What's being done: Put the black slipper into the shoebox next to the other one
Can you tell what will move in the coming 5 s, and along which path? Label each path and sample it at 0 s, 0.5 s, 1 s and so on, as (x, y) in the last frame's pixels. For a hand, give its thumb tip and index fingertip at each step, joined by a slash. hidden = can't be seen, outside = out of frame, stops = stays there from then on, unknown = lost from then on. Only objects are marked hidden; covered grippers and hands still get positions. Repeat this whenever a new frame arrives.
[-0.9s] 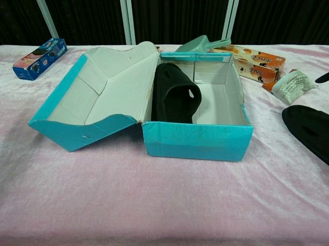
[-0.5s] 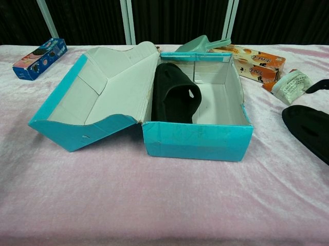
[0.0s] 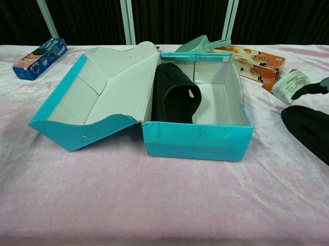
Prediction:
black slipper: (321, 136) (322, 138) (325, 121) (321, 100) (272, 47) (224, 45) (223, 65) (221, 82) (219, 96) (217, 99) (220, 94)
turquoise shoebox: (149, 101) (149, 101) (149, 101) (149, 101) (149, 101) (149, 101) (149, 102) (152, 104) (156, 107) stops
black slipper: (175, 98) (175, 98) (175, 98) (175, 98) (175, 98) (175, 98) (175, 99) (177, 102) (180, 105) stops
right robot hand: (292, 98)/(327, 93) (300, 108)/(318, 109) (310, 96)/(319, 89) (325, 69)/(319, 51) (282, 18)/(284, 2) (235, 23)/(242, 5) (232, 47)/(235, 20) (227, 69)/(225, 38) (223, 88)/(218, 56) (225, 96)/(213, 59) (240, 92)/(217, 51)

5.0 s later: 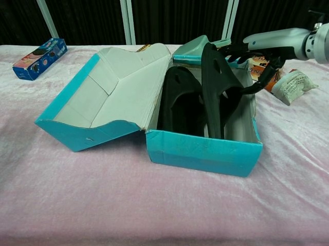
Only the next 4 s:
black slipper: (220, 94) (220, 98) (220, 98) (221, 99) (224, 104) (228, 109) stops
right robot hand: (239, 92)/(217, 51) (255, 93)/(224, 49) (242, 58)/(207, 43) (234, 50)/(201, 49) (237, 60)/(205, 61) (241, 66)/(210, 62) (248, 76)/(214, 61) (247, 96)/(219, 80) (256, 96)/(223, 60)

